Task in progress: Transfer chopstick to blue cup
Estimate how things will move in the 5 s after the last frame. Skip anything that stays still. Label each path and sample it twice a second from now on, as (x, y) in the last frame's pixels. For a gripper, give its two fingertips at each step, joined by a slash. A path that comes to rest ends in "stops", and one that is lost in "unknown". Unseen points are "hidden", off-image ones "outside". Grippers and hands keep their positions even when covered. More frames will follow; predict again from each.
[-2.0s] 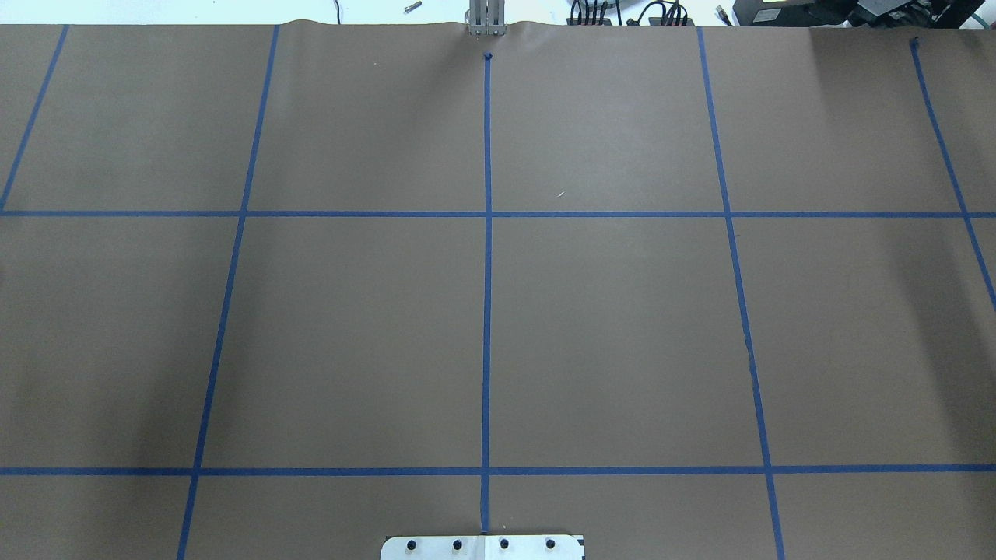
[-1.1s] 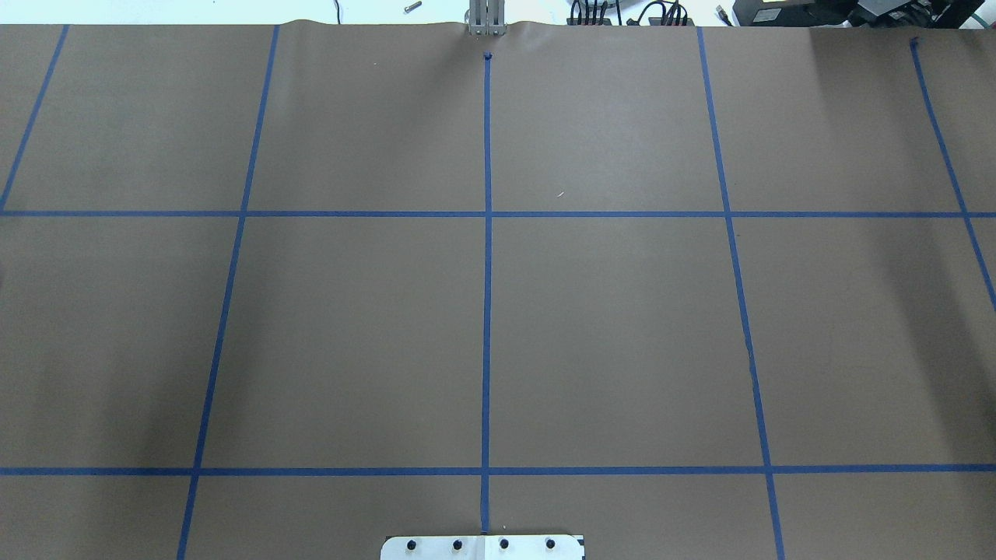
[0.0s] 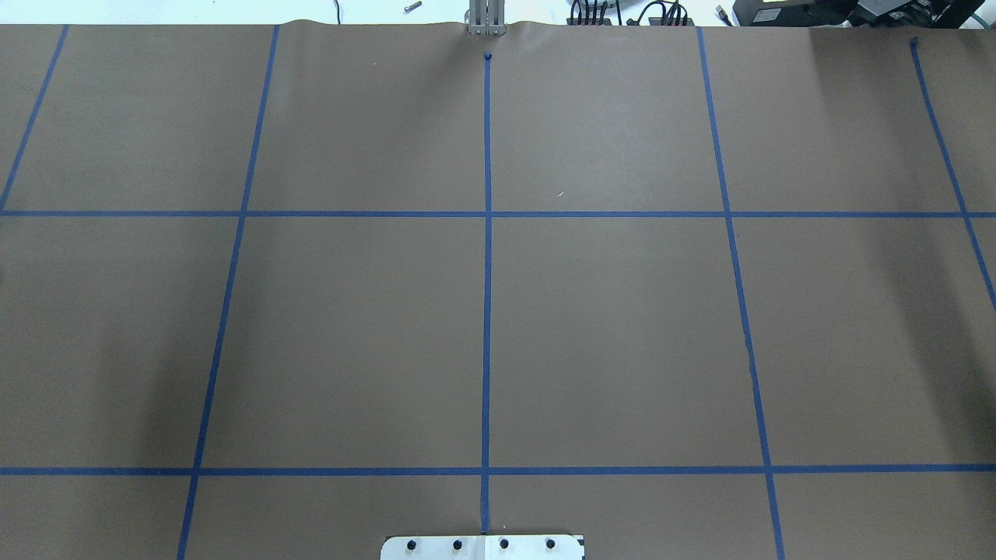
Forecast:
light blue cup: hidden hidden hidden hidden hidden hidden hidden hidden (30, 190) (178, 212) (341, 250)
robot's left gripper: outside outside outside outside outside outside outside outside outside (188, 183)/(192, 183) (370, 235)/(373, 235)

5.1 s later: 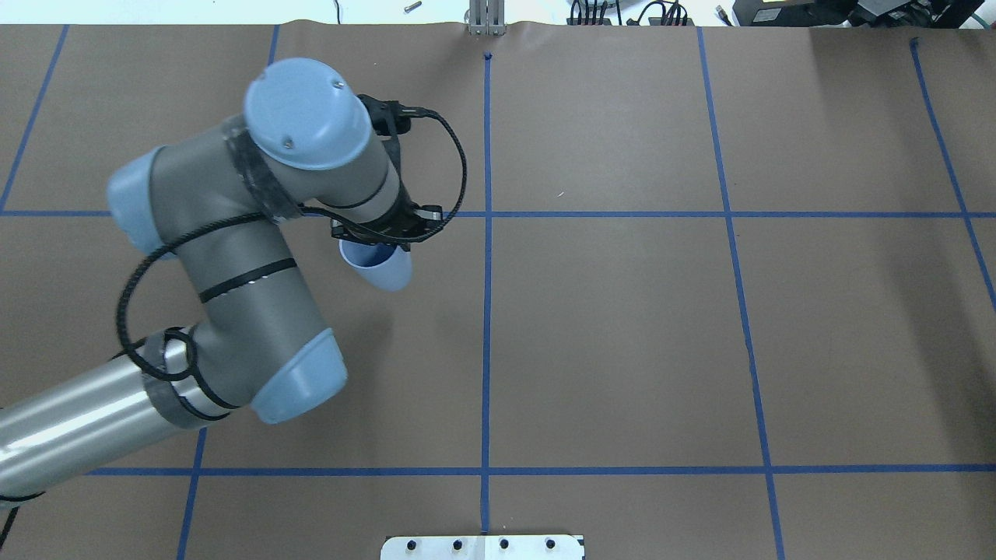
light blue cup: (375, 260) (441, 278) (472, 292) (479, 297) stops
robot's left gripper: (401, 244)/(404, 244) (470, 264)/(473, 264) (497, 286)/(500, 286) (500, 295)/(505, 295) (476, 293)/(531, 293) (450, 264)/(524, 263) (272, 149)/(345, 166) (64, 75)/(137, 107) outside outside outside

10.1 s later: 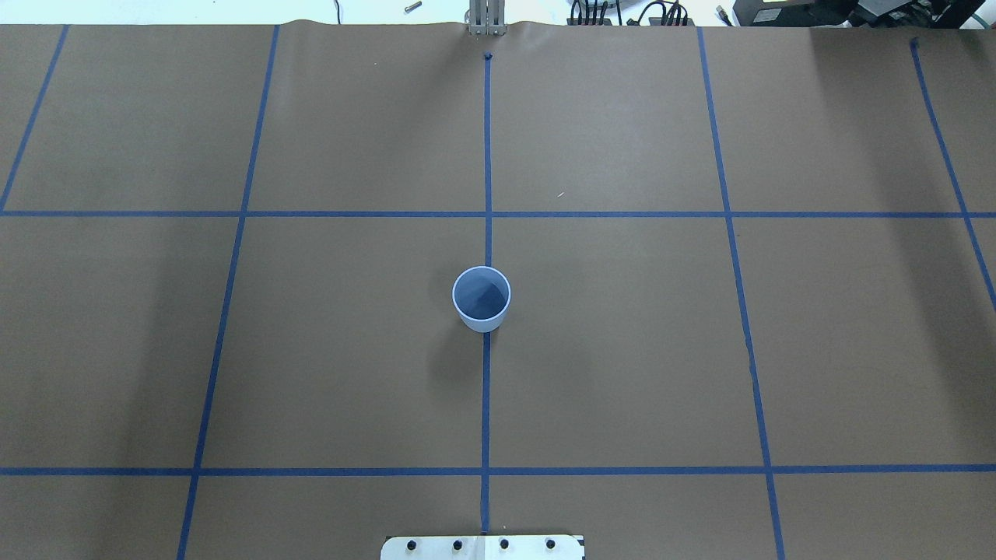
pink chopstick: hidden hidden (967, 111) (864, 140) (745, 192) (647, 234) (591, 266) (560, 273) (541, 282) (526, 288) (515, 290)
robot's right gripper: outside outside outside (945, 147)/(947, 141) (821, 193)/(823, 187) (713, 235)/(714, 228) (655, 268)/(656, 261) (620, 277)/(621, 270) (596, 287)/(598, 280) (578, 293)/(580, 286) (563, 296)/(565, 289)

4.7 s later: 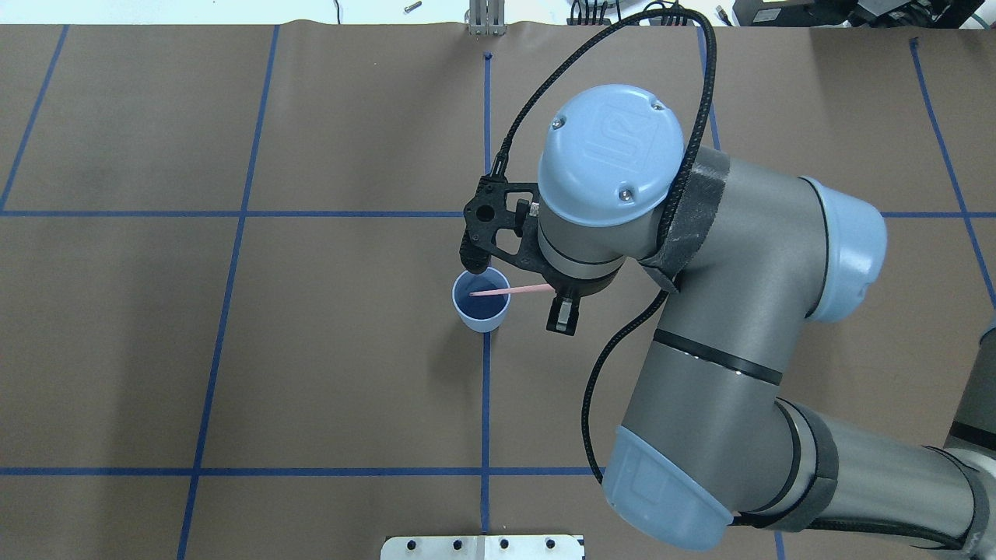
robot's right gripper: (569, 295)/(571, 289) (562, 295)/(564, 288) (550, 294)/(553, 280) (542, 308)/(549, 257) (542, 286)/(558, 211) (657, 192)/(687, 127) (849, 116)/(887, 61) outside outside outside outside

